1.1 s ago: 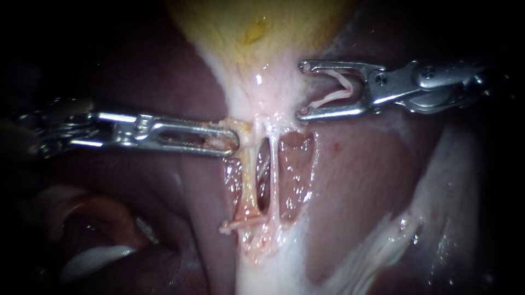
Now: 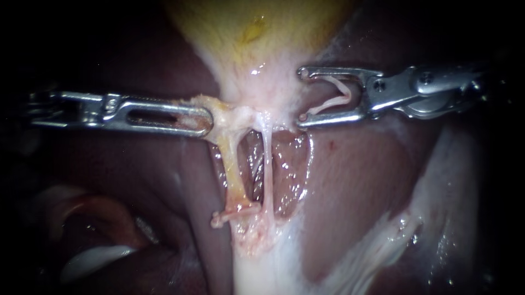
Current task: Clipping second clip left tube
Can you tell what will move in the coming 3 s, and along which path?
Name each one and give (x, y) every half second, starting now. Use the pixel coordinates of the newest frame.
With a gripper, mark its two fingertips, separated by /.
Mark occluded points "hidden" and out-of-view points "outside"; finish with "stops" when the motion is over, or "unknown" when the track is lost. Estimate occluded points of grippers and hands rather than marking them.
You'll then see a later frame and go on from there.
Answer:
white surgical clip: (328, 95) (302, 133) (276, 166) (252, 189) (239, 203) (234, 206) (231, 208)
right gripper: (299, 73)/(297, 123) (275, 111)/(271, 160) (252, 146)/(246, 193) (228, 171)/(226, 215) (212, 189)/(214, 225) (208, 200)/(209, 220) (205, 206)/(206, 218)

